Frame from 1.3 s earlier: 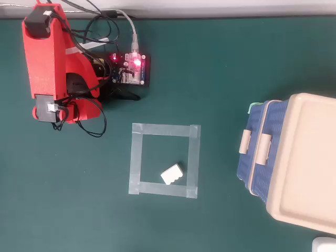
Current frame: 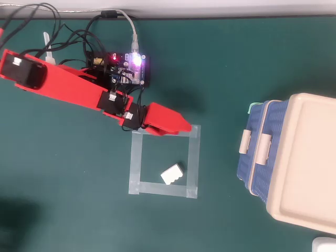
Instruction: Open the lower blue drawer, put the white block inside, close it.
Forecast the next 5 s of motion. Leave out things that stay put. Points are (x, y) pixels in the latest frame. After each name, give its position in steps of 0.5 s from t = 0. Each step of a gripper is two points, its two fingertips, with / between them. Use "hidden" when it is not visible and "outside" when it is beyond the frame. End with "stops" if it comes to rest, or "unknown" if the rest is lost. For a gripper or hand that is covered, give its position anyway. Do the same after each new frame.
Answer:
white block: (172, 174) (172, 174) (172, 174) (172, 174) (172, 174) (172, 174) (172, 174) (172, 174) (185, 164) (202, 152) (227, 144)
blue drawer with beige handle: (273, 149) (273, 149) (273, 149) (258, 145) (246, 143) stops
gripper: (179, 132)/(187, 129) (224, 143)/(228, 138) (246, 151)/(250, 148) (252, 140)/(254, 139) (202, 132)/(202, 132) (174, 140)/(179, 141) (148, 162)/(161, 172) (162, 175)/(171, 187) (167, 169)/(177, 180) (166, 170)/(171, 176) (230, 149)/(238, 154)

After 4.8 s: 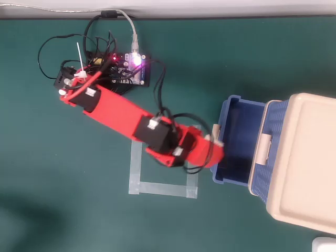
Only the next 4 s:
white block: (213, 144) (242, 144) hidden (240, 143) (246, 143) hidden hidden hidden hidden
blue drawer with beige handle: (246, 143) (246, 143) (246, 143) (248, 143) (263, 146) (276, 149) stops
gripper: (201, 153)/(208, 158) (240, 149)/(248, 153) (235, 138)/(249, 146) (192, 126)/(207, 131) (230, 137)/(245, 142) (200, 136)/(216, 142) (87, 115)/(103, 118) (85, 109)/(100, 108) (83, 108)/(97, 107)

